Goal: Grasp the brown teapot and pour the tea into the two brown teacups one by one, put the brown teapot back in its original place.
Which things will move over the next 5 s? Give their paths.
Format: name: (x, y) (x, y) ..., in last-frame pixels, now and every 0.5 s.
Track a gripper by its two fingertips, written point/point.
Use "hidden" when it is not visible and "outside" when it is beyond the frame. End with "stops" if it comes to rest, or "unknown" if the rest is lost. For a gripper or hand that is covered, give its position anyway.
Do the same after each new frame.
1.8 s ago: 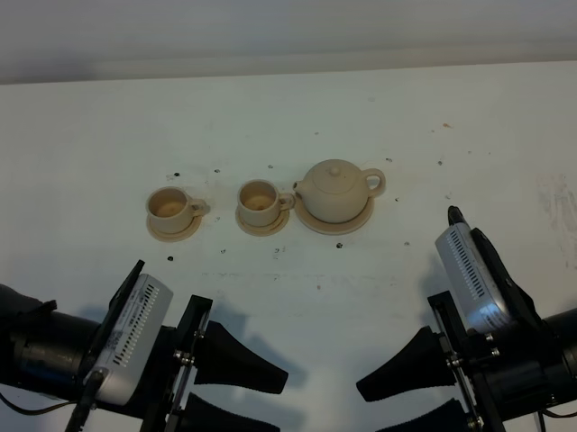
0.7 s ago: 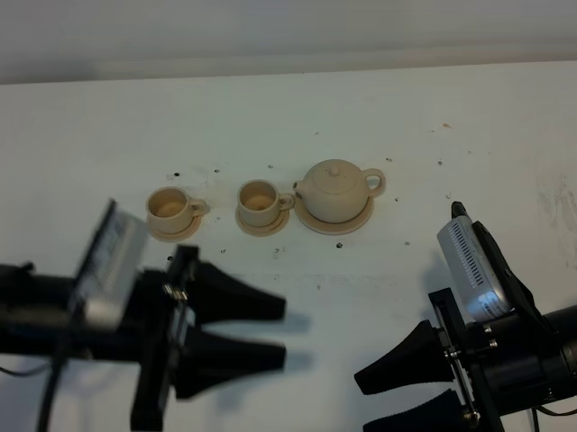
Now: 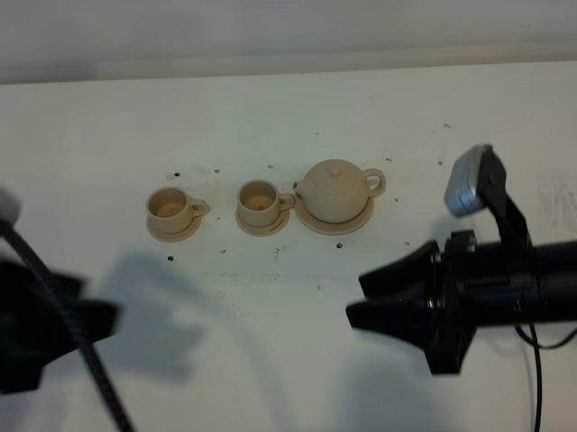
right gripper: (362, 285)/(349, 315) (374, 214)/(352, 238) (381, 171)/(357, 191) (389, 127)/(362, 145) (391, 96)/(363, 113) (386, 79)/(361, 96) (373, 77)/(350, 93) (368, 85)/(344, 101) (387, 117)/(360, 125) (396, 168)/(369, 161) (399, 186)/(372, 179)

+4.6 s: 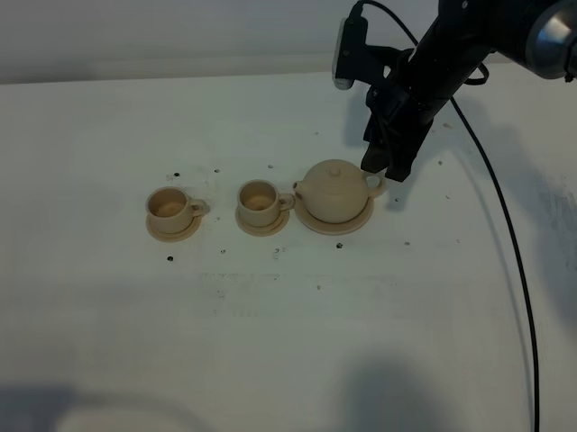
right gripper: (397, 177)/(371, 169) (399, 189)/(373, 183) (402, 201)/(375, 197) (404, 210)/(379, 208) (406, 212)/(385, 217) (404, 209)/(383, 211) (403, 212)/(382, 217) (400, 212)/(376, 224) (390, 213)/(364, 232) (374, 218)/(350, 238) (368, 221)/(349, 239)

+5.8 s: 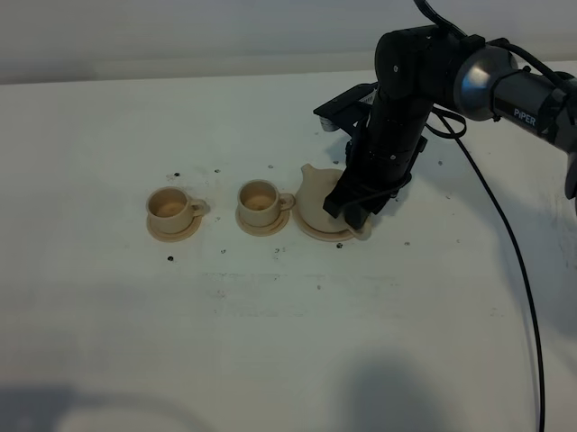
right gripper: (372, 212)/(355, 225) (373, 212)/(359, 225) (373, 212)/(360, 224) (372, 213)/(360, 225) (370, 215)/(359, 226) (368, 216)/(357, 227) (365, 217)/(354, 227) (362, 207)/(351, 217) (364, 203)/(354, 213) (369, 206)/(359, 216) (373, 213)/(361, 226)

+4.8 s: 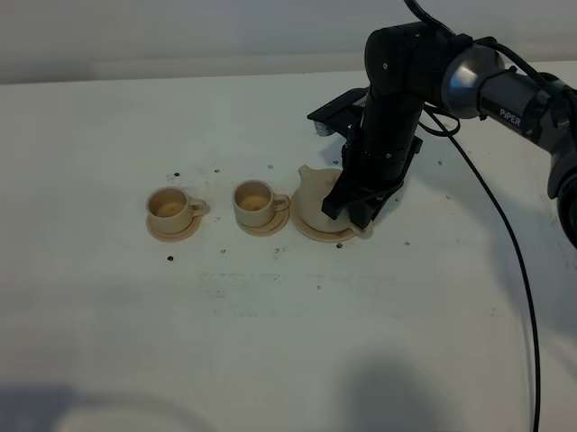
right gripper: (371, 215)/(361, 226) (376, 211)/(361, 226) (380, 208)/(365, 225) (383, 208)/(367, 226) (386, 207)/(370, 224) (389, 208)/(374, 224) (385, 199)/(369, 214) (384, 204)/(369, 219) stops

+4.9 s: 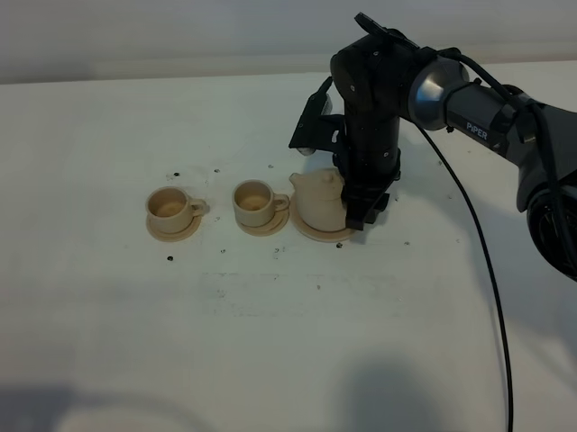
brown teapot: (329, 200) (330, 200) (331, 201) (331, 201) (331, 201) (331, 201) (330, 201) (329, 201) (326, 200) (320, 195) (293, 174)
right gripper: (380, 207)/(368, 221) (382, 201)/(368, 215) (383, 200)/(368, 213) (380, 204)/(367, 217) (380, 206)/(366, 220) (380, 206)/(366, 220) (377, 206)/(364, 219) (373, 206)/(363, 217) (370, 205)/(361, 216) (365, 199)/(356, 210) (339, 179)/(330, 189)

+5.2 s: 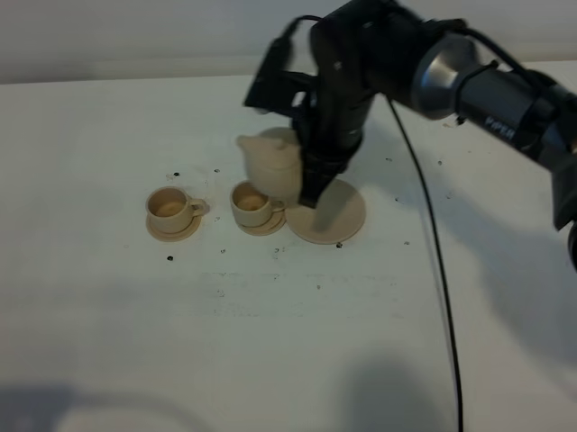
brown teapot: (279, 164) (231, 154) (212, 155) (206, 156) (206, 154) (206, 150) (202, 154) (198, 159) (198, 156) (198, 153) (194, 152)
right gripper: (325, 168)/(317, 179) (277, 151)/(273, 162) (257, 146)/(255, 156) (248, 141)/(248, 152) (245, 134)/(247, 145) (243, 129)/(246, 139) (236, 129)/(240, 139) (229, 130)/(234, 139) (225, 126)/(231, 135) (223, 121)/(230, 130) (216, 120)/(224, 129)

